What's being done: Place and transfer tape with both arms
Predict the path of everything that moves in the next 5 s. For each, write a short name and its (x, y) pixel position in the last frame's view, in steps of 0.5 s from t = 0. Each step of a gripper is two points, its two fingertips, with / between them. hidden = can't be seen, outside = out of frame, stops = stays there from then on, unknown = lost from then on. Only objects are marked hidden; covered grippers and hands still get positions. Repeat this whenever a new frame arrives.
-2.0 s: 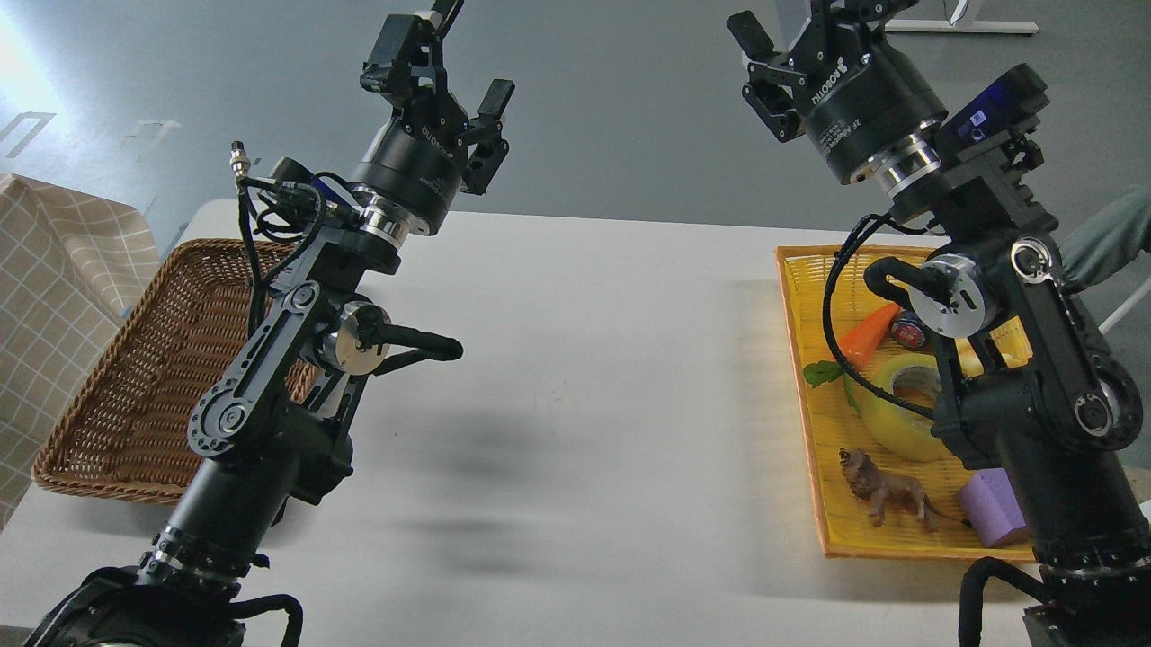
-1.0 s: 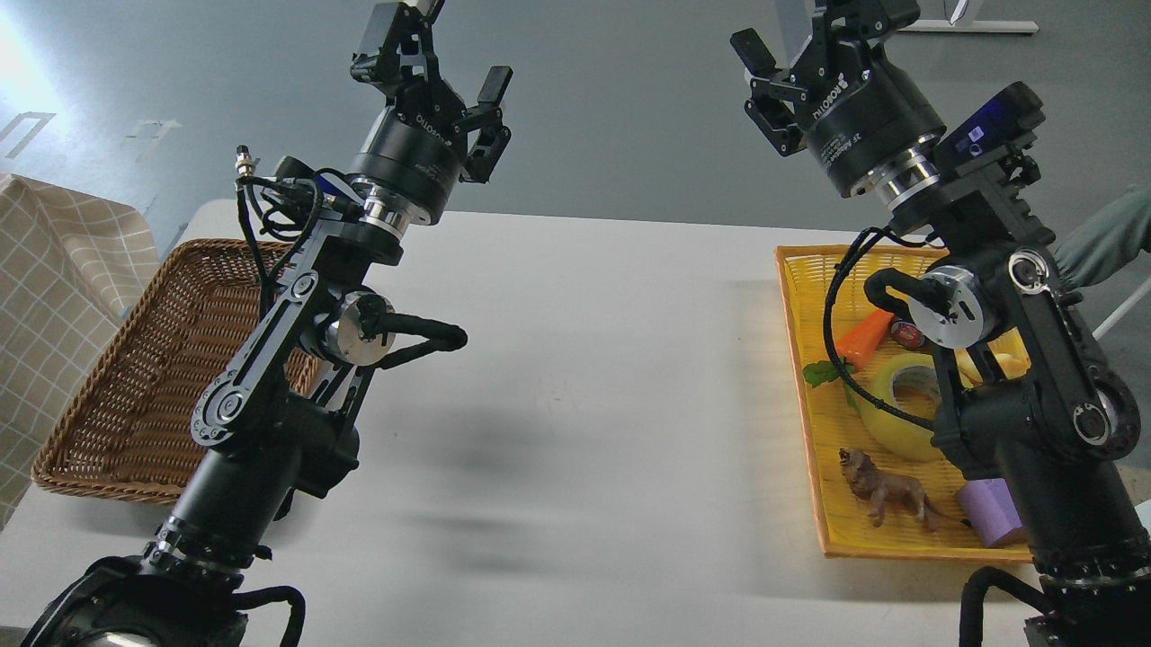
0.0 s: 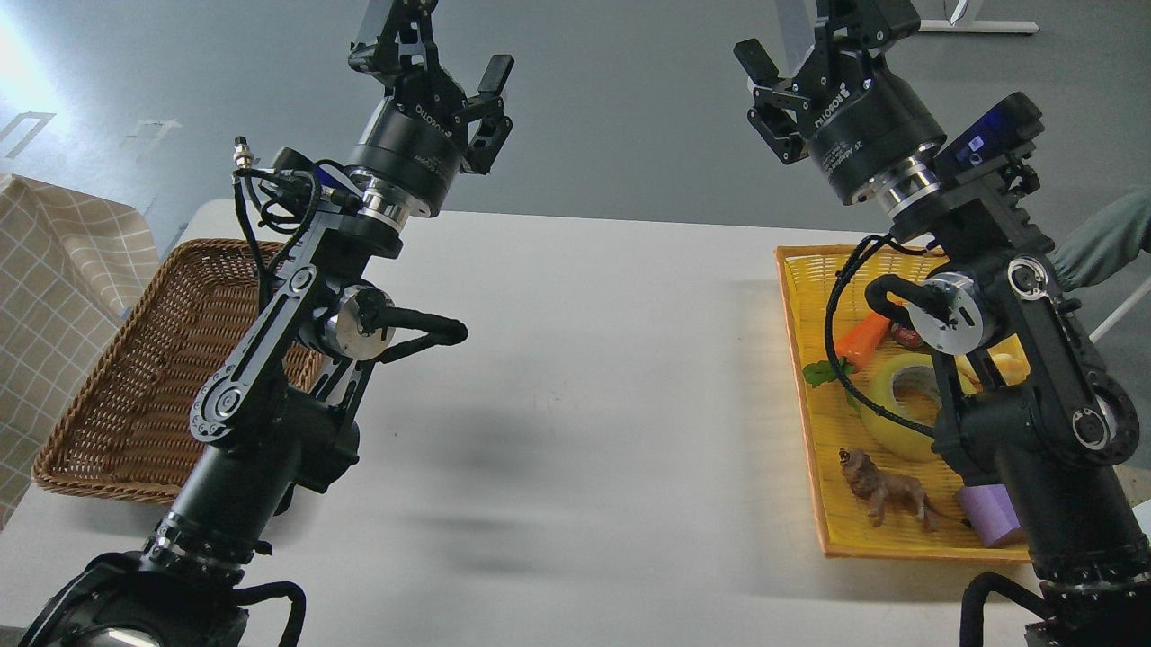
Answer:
robot's right gripper: outside/(745, 36) outside/(743, 35) outside/(760, 16) outside/(765, 8) outside/(766, 14) outside/(765, 18) outside/(765, 14) outside/(845, 60) (1085, 44)/(1105, 110) outside outside

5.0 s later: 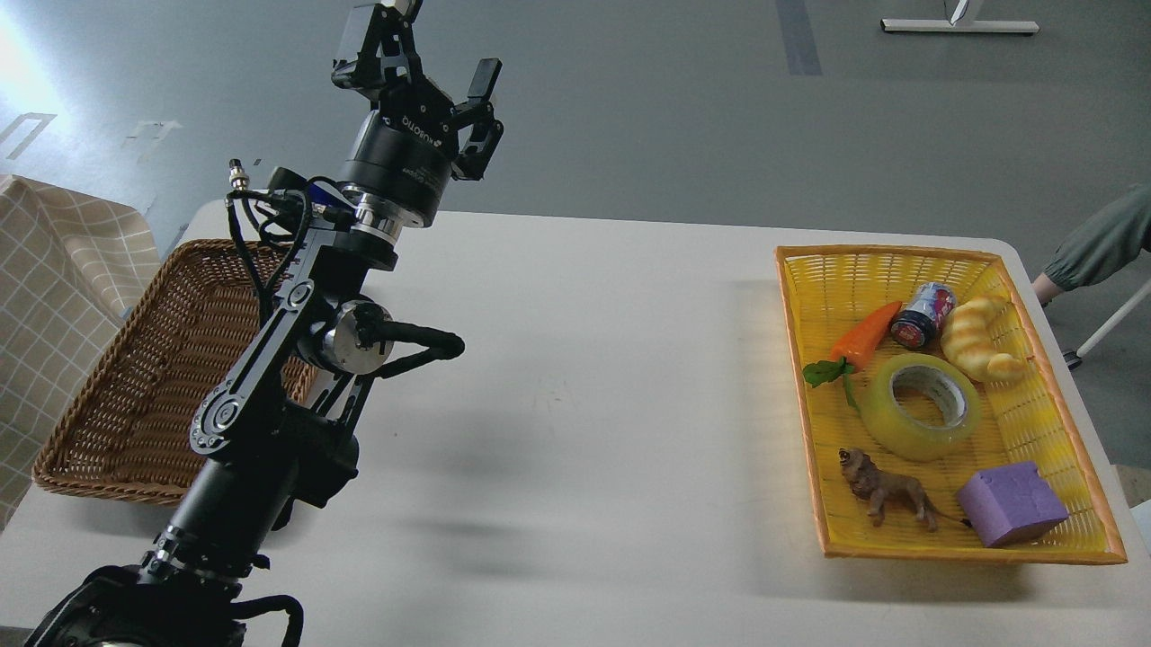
robot's right gripper: outside (1068, 315)/(1146, 329) (993, 345)/(1068, 346) (966, 355)/(1042, 356) (946, 371)/(1019, 374) (937, 386)/(1005, 390) (922, 399)/(972, 401) (926, 405)/(963, 406) (927, 405)/(959, 406) (936, 409)/(950, 410) (945, 400)/(956, 401)

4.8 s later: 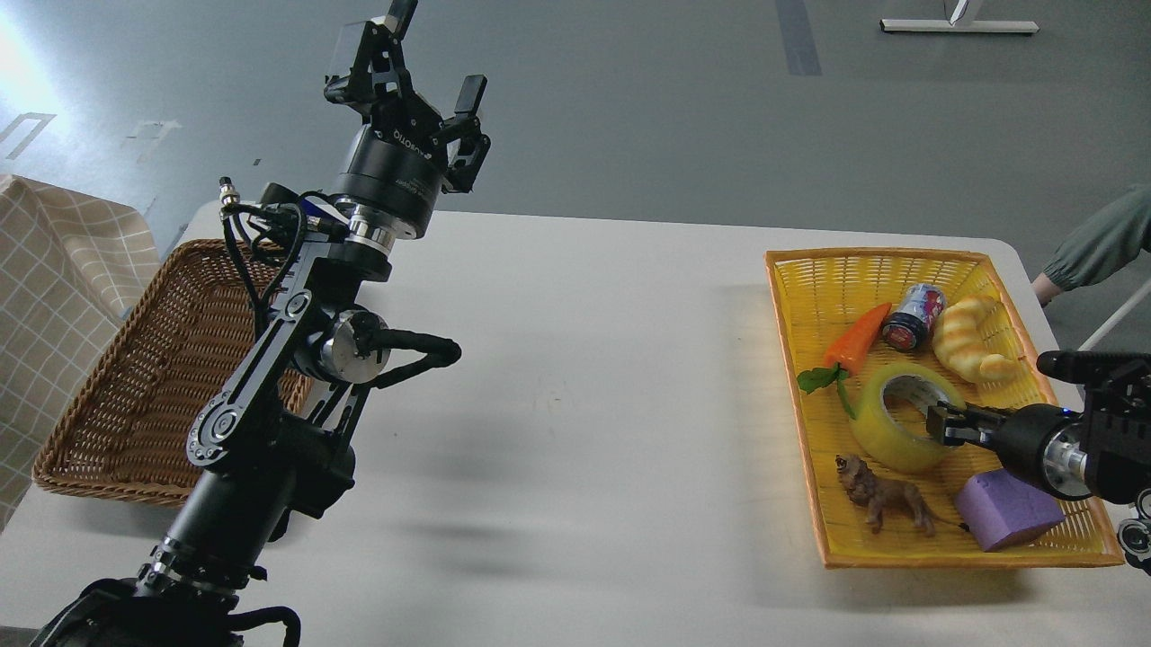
yellow tape roll: (906, 417) (926, 338) (823, 190) (713, 257) (604, 326) (584, 341) stops
robot's left gripper: (405, 1)/(472, 73) (405, 1)/(472, 73) (405, 7)/(471, 78) (408, 5)/(475, 77) (398, 4)/(467, 75) (395, 7)/(465, 77) (389, 13)/(458, 82) (400, 1)/(468, 73) outside/(513, 53) outside/(485, 43) outside/(496, 61)
robot's right gripper: (936, 412)/(947, 412) (959, 339)/(970, 339) (858, 178)/(866, 178) (617, 251)/(622, 250) (612, 320)/(618, 319) (587, 297)/(648, 284) (572, 228)/(638, 225) (666, 49)/(699, 98) outside outside/(866, 3) outside/(840, 5)

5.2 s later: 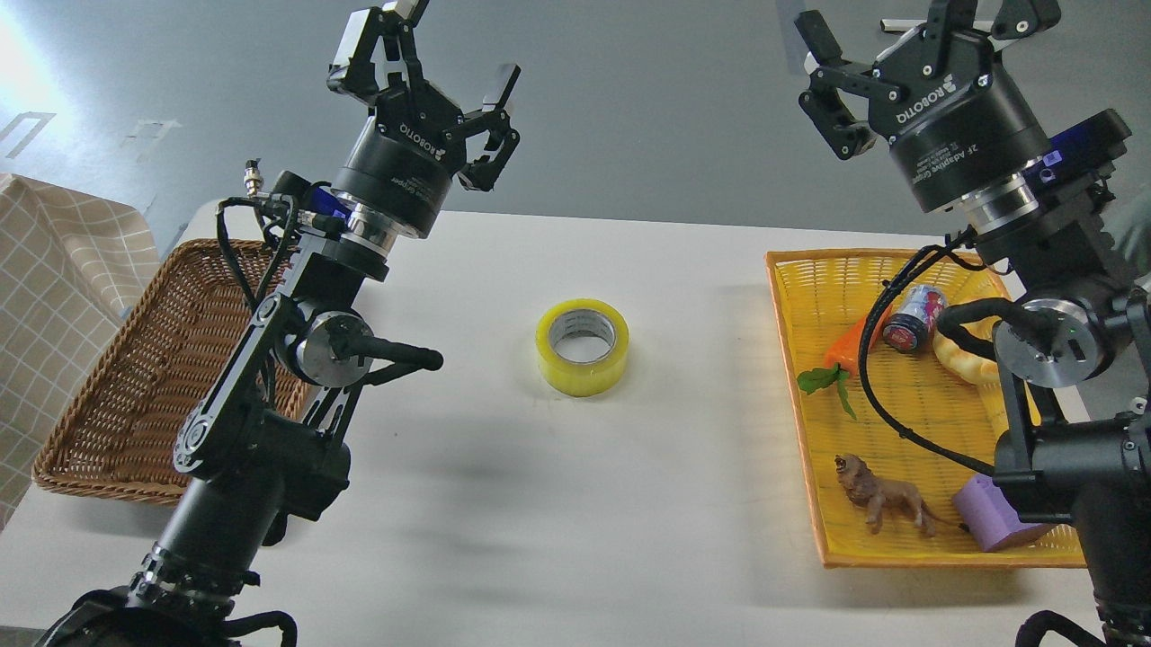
robot's left gripper: outside/(508, 62) (554, 69)/(537, 121) (612, 162)/(563, 183) (609, 253)/(550, 235) (579, 285)/(522, 258) (575, 305)/(521, 275) (595, 320)/(542, 288) (593, 334)/(540, 306) (573, 332)/(547, 320) (566, 319)/(562, 317) (570, 314)/(570, 314)
robot's right gripper: outside/(808, 2) outside/(805, 5) outside/(820, 2) outside/(832, 16) outside/(836, 32) outside/(849, 55) outside/(867, 72) (974, 8)/(878, 97) (986, 28)/(892, 113) (991, 43)/(898, 126) (1018, 41)/(921, 123)

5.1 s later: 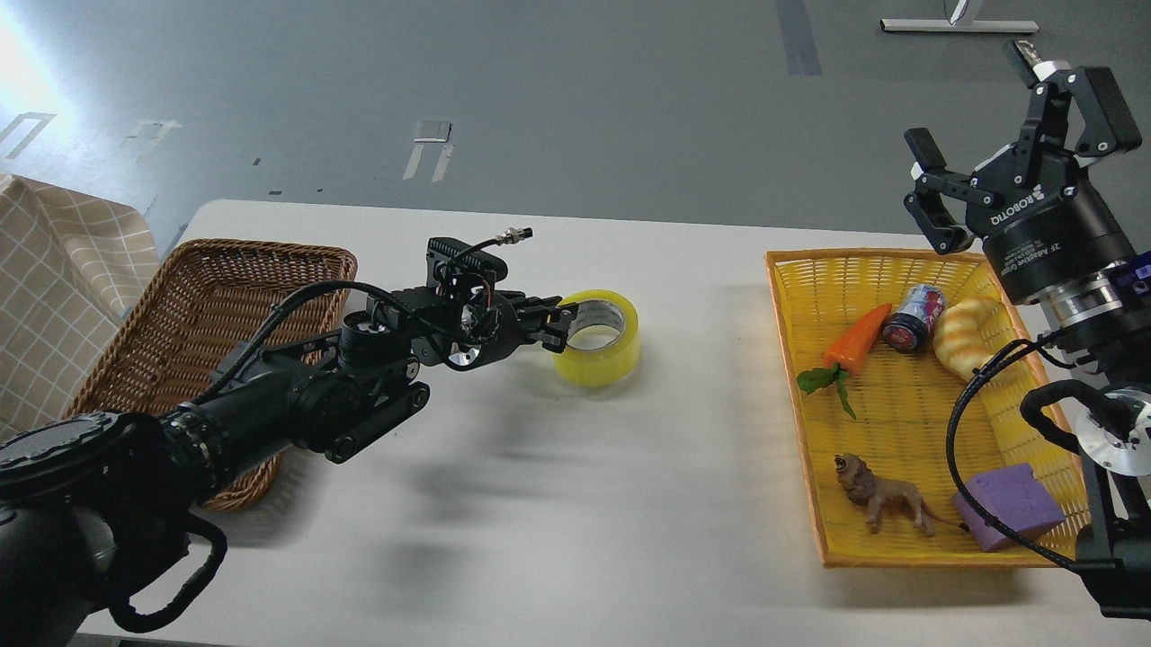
yellow tape roll: (593, 338) (590, 295) (480, 274) (331, 256) (192, 273) (190, 333) (203, 340) (217, 347) stops
robot's left gripper: (569, 308)/(569, 308) (564, 264)/(564, 264) (523, 217)/(523, 217) (328, 168)/(328, 168) (147, 236)/(147, 236) (155, 306)/(154, 305) (182, 314)/(149, 305) (186, 301)/(120, 292) (235, 181)/(194, 208) outside/(412, 40) outside/(615, 2)
robot's right gripper: (1017, 42)/(920, 124) (1015, 44)/(918, 125) (1012, 53)/(919, 133) (1006, 72)/(919, 149) (993, 92)/(910, 166) (984, 104)/(904, 177) (984, 114)/(906, 186) (983, 126)/(905, 196) (990, 113)/(911, 185) (986, 59)/(907, 139) (961, 13)/(880, 100)

